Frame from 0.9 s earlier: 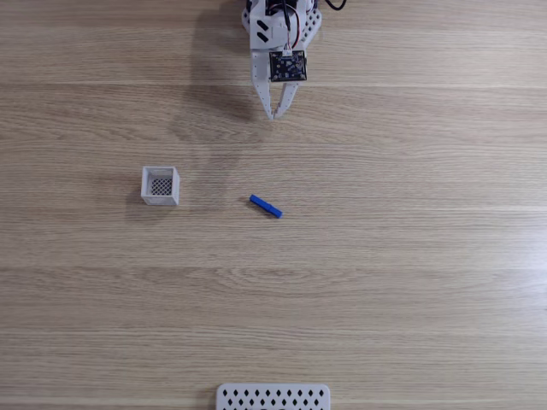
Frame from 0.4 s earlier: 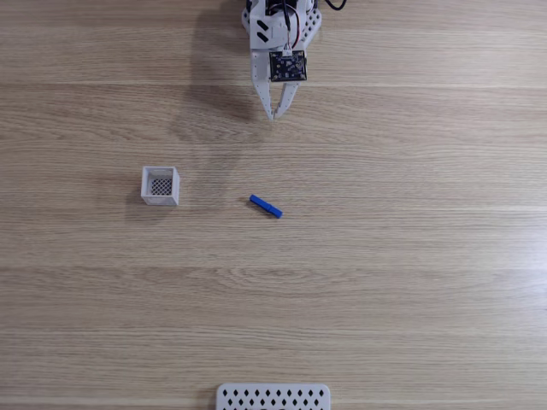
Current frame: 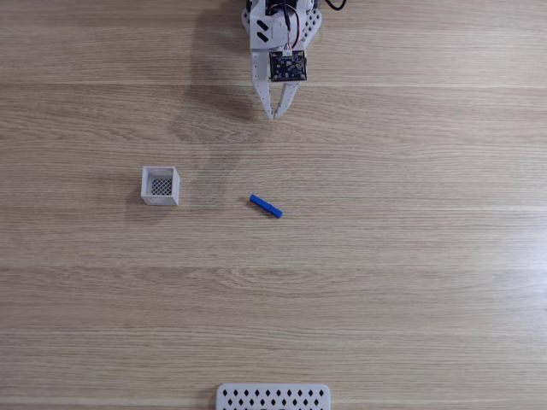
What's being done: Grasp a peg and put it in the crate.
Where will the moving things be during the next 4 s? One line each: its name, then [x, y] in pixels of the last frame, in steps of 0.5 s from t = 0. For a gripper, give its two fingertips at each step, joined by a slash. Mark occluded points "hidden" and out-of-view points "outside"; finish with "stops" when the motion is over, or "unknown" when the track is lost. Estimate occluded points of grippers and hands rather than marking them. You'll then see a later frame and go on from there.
blue peg: [266, 206] [266, 206] [266, 206] [266, 206] [266, 206] [259, 209] [227, 225] [190, 222] [147, 189]
gripper: [272, 117]/[272, 117] [273, 111]/[273, 111] [271, 164]/[271, 164] [255, 206]/[271, 192] [254, 207]/[268, 194] [253, 216]/[267, 204] [247, 208]/[251, 206] [161, 221]/[166, 223] [137, 185]/[141, 188]

